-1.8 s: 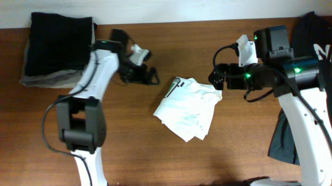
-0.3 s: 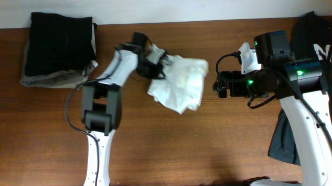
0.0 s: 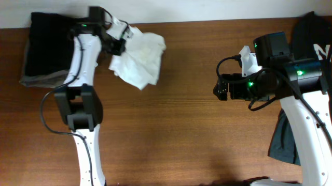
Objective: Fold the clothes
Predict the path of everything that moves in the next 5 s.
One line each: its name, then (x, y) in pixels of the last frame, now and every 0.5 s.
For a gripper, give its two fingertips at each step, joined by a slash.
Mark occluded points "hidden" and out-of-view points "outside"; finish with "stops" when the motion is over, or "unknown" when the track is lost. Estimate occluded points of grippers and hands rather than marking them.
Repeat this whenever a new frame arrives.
folded white T-shirt: (139, 57) (92, 35) (76, 30) (60, 27) (52, 33) (52, 37) stops
robot's left gripper: (123, 49)/(124, 49) (81, 30)/(82, 31) (63, 28)/(64, 28) (44, 26)/(45, 26) (34, 37)/(35, 37) (12, 26)/(31, 23) (70, 44)/(70, 44) (44, 7)/(44, 7) (34, 38)/(41, 36) outside (68, 31)/(79, 29)
robot's right gripper: (215, 91)/(242, 92) (215, 94)/(243, 96) (215, 94)/(243, 96) (216, 96)/(243, 98) (216, 98)/(244, 100) (217, 100)/(244, 102) (217, 99)/(245, 102) (218, 98)/(246, 100) (219, 101)/(247, 103) stops

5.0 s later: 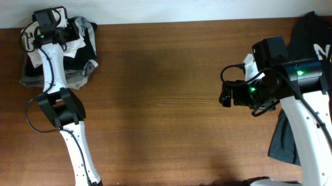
robot's left gripper: (68, 31)/(79, 29) (48, 25)/(81, 22) (52, 89)/(95, 90) (68, 136)/(101, 132) (68, 137)/(101, 132) (68, 139)/(101, 135) (68, 139)/(101, 135) (68, 139)/(101, 135) (81, 120)/(111, 116) (80, 119)/(106, 114) (81, 120)/(109, 118)
robot's right gripper: (220, 100)/(249, 103) (233, 102)/(264, 103) (236, 120)/(265, 118) (241, 114)/(271, 113) (241, 114)/(271, 113) (235, 113)/(262, 112) (232, 112)/(259, 109) stops

